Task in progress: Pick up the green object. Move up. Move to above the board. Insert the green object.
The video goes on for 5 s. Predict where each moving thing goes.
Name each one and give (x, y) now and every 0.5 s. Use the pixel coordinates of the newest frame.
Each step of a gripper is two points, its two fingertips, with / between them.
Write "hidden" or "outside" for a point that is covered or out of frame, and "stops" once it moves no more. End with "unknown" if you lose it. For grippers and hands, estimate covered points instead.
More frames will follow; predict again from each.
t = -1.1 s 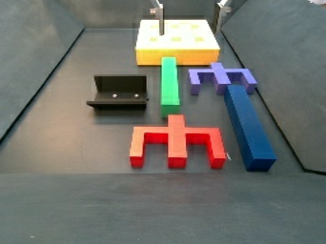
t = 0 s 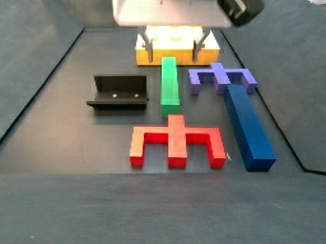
green bar block: (170, 86) (170, 86) (170, 86) (170, 86) (170, 86) (166, 86) (164, 84) (163, 83) (161, 82) (162, 56) (165, 32)
gripper: (151, 59)/(191, 60) (144, 63)/(181, 65) (138, 65)/(172, 67) (143, 71)/(176, 72) (146, 77)/(179, 78) (154, 83)/(174, 84) (157, 81)/(171, 81) (156, 80)/(170, 81) (155, 81)/(170, 82) (155, 65)/(170, 65) (154, 1)/(173, 2)

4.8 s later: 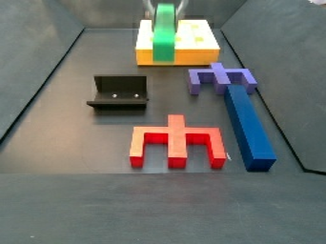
green bar block: (165, 32) hidden hidden hidden hidden (175, 1) (180, 7) (188, 16) (194, 25) (191, 28) (189, 28)
gripper: (155, 29)/(172, 29) outside outside outside outside outside (167, 3)/(179, 3) (177, 17)/(189, 17) (186, 24)/(197, 23) (183, 27)/(195, 27) (181, 28)/(192, 27)

